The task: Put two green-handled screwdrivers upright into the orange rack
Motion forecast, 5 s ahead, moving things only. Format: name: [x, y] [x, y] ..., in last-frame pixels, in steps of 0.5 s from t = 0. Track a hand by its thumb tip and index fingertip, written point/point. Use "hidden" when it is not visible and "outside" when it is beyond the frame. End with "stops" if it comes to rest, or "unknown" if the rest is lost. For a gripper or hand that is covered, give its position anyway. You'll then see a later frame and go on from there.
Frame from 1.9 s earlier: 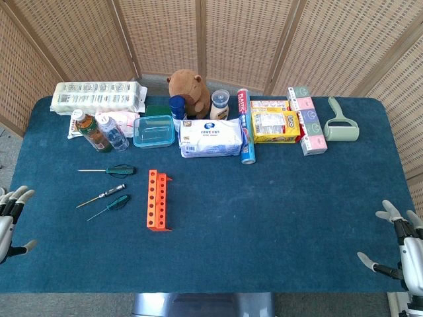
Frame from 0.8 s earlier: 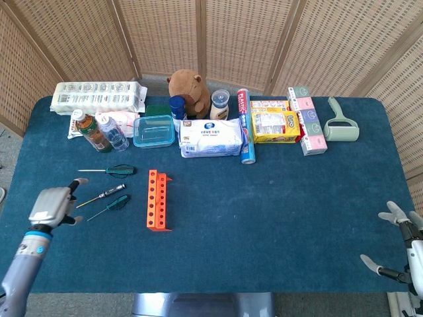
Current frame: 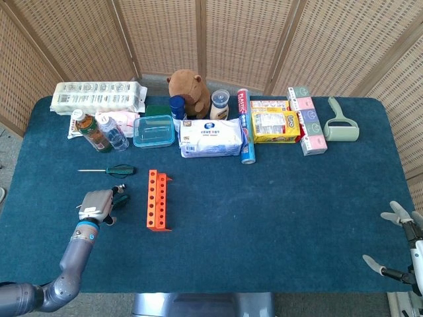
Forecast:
small green-handled screwdriver: [112, 206] [112, 203] [112, 199] [112, 198] [112, 198] [112, 198] [112, 198] [113, 195] [113, 194] [109, 195] [96, 205]
left hand: [116, 219]/[123, 190] [119, 222]/[126, 193] [120, 220]/[128, 192] [125, 213]/[132, 192] [127, 209]/[134, 193] [125, 206]/[130, 195] [125, 204]/[129, 195] [125, 204]/[129, 196] [123, 204]/[128, 196] [116, 205]/[124, 195] [102, 213]/[110, 201]
right hand: [364, 256]/[381, 215] [364, 255]/[382, 214] [363, 256]/[380, 215] [362, 256]/[380, 215] [362, 256]/[379, 215] [361, 257]/[378, 216] [361, 258]/[377, 216] [361, 258]/[377, 217] [360, 258]/[375, 217] [357, 258]/[372, 217] [354, 258]/[368, 217]

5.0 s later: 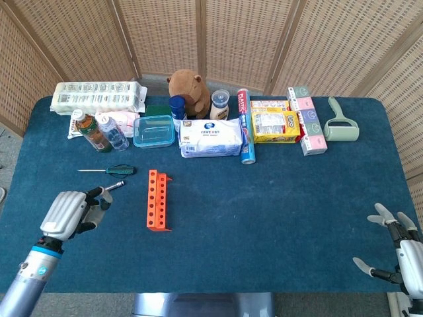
small green-handled screwdriver: [96, 205] [115, 235] [122, 244] [127, 236] [129, 231] [133, 229] [135, 225] [141, 219] [144, 218] [147, 219] [148, 220]
left hand: [102, 213]/[110, 201] [112, 243]/[123, 233] [119, 250]/[129, 242] [125, 242]/[134, 233] [127, 237]/[135, 228] [130, 234]/[138, 225] [132, 230]/[140, 221] [135, 222]/[143, 213] [137, 221]/[145, 212] [140, 222]/[148, 214] [140, 221]/[149, 210]
right hand: [354, 258]/[368, 217] [346, 258]/[359, 219] [349, 258]/[362, 219] [350, 258]/[364, 219] [351, 258]/[365, 219] [352, 258]/[366, 219] [353, 258]/[367, 219] stops

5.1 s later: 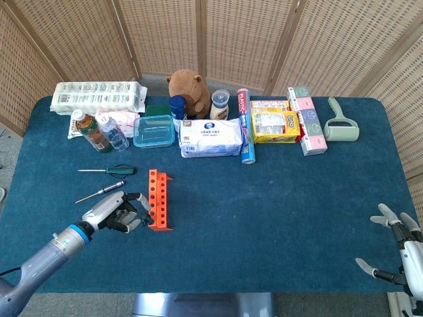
left hand: [140, 221]/[149, 209] [131, 216]/[143, 198] [102, 201]/[112, 179] [89, 192]/[95, 164] [93, 185]/[99, 157] [101, 181]/[107, 155] [108, 179]/[114, 158] [113, 180]/[119, 160] [114, 180]/[121, 161] [118, 180]/[124, 162] [119, 178]/[126, 163]
right hand: [356, 258]/[370, 219] [356, 258]/[370, 219] [355, 258]/[369, 219] [355, 258]/[369, 218] [355, 257]/[369, 217] [356, 256]/[370, 217] [359, 254]/[375, 214] [369, 249]/[387, 209] [376, 247]/[390, 206] stops

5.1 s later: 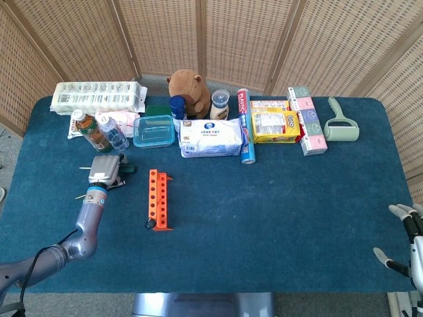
large green-handled screwdriver: [112, 169] [112, 167] [108, 163] [102, 159] [106, 167] [119, 185] [132, 197] [133, 201] [135, 200] [139, 198] [143, 199]
left hand: [120, 178]/[126, 163] [119, 175]/[126, 162] [116, 171]/[123, 157] [109, 168]/[117, 153] [106, 176]/[115, 160] [113, 193]/[124, 177] [124, 205]/[135, 190] [126, 207]/[137, 193] [127, 207]/[139, 192] [131, 205]/[142, 191] [137, 205]/[146, 191]

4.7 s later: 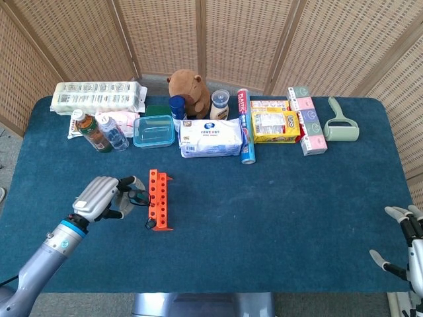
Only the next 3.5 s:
large green-handled screwdriver: [141, 197] [145, 199] [146, 199] [146, 200] [144, 201] [149, 199] stops
left hand: [133, 204]/[144, 190] [139, 205]/[148, 192] [140, 205]/[149, 193] [140, 206]/[149, 193] [138, 207]/[148, 193] [142, 207]/[154, 189] [140, 206]/[152, 185] [109, 207]/[121, 163]

